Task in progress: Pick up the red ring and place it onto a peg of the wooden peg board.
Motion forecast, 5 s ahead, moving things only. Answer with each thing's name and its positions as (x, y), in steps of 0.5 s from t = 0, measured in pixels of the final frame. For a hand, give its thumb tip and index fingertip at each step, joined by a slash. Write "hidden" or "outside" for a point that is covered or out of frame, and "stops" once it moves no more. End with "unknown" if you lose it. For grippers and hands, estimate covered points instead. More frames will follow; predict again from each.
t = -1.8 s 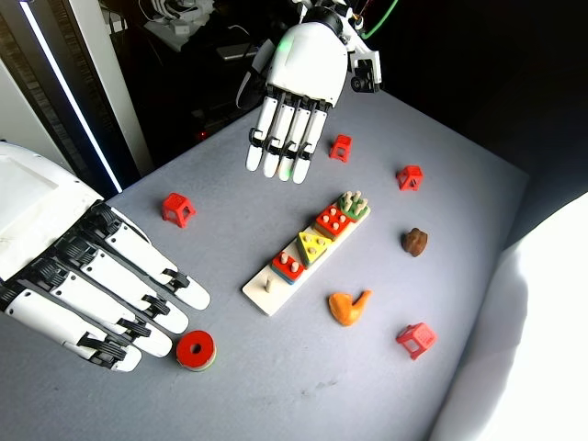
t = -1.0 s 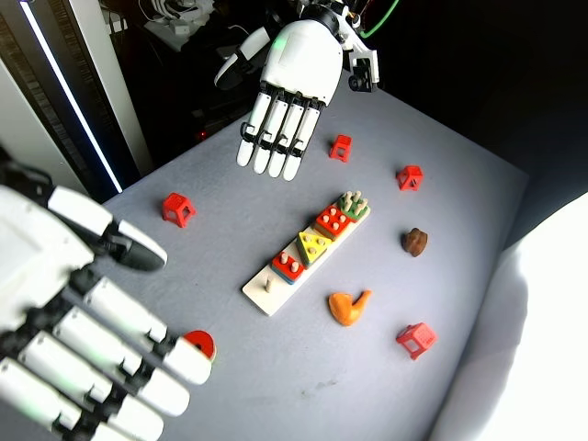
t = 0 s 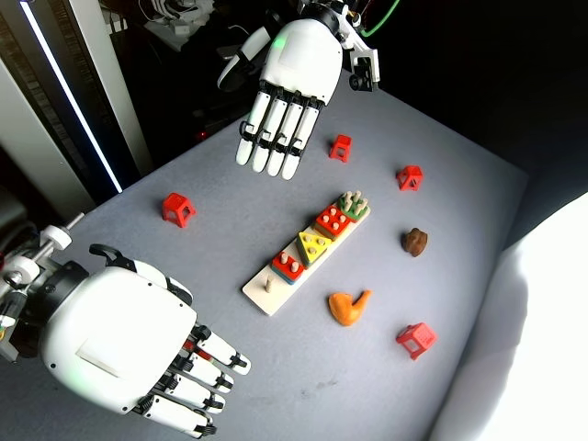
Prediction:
left robot hand: (188, 304)/(247, 369) (187, 324)/(253, 379) (187, 332)/(242, 368) (184, 337)/(228, 365) (191, 331)/(231, 358) (212, 317)/(252, 340) (237, 301)/(276, 320) (214, 317)/(257, 340) (190, 333)/(238, 361) (187, 334)/(223, 354) (190, 328)/(228, 349)
right robot hand: (222, 87)/(242, 163) (222, 90)/(239, 164) (222, 91)/(240, 164) (234, 100)/(262, 173) (242, 109)/(277, 180) (242, 113)/(282, 183) (243, 118)/(289, 187) (248, 121)/(294, 189) (252, 124)/(300, 191) stops

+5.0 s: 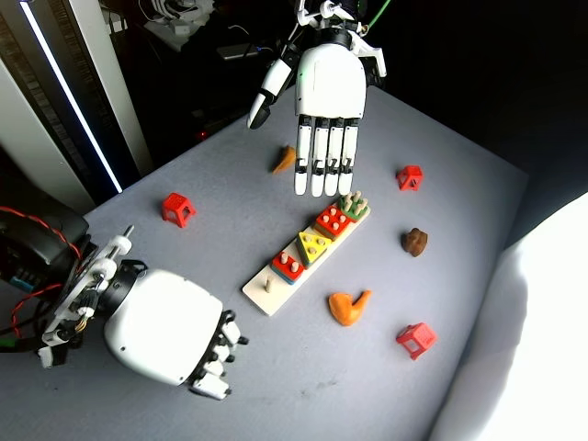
left robot hand: (190, 328)/(228, 349) (218, 304)/(253, 316) (245, 279)/(279, 282) (261, 266)/(293, 263) (259, 271)/(291, 267) (257, 274)/(289, 269) (255, 273)/(287, 268) (251, 270)/(283, 265) (250, 274)/(282, 270) (257, 273)/(289, 269) (257, 272)/(289, 267)
right robot hand: (251, 126)/(300, 192) (255, 128)/(305, 193) (259, 130)/(311, 193) stops

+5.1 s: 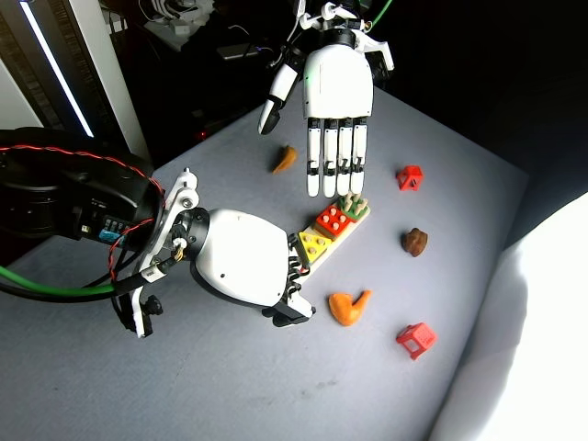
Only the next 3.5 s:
left robot hand: (256, 272)/(288, 267) (259, 271)/(291, 267) (261, 270)/(294, 266) (260, 273)/(292, 269) (256, 276)/(296, 268) (231, 274)/(277, 270) (191, 270)/(241, 277) (152, 266)/(206, 284)

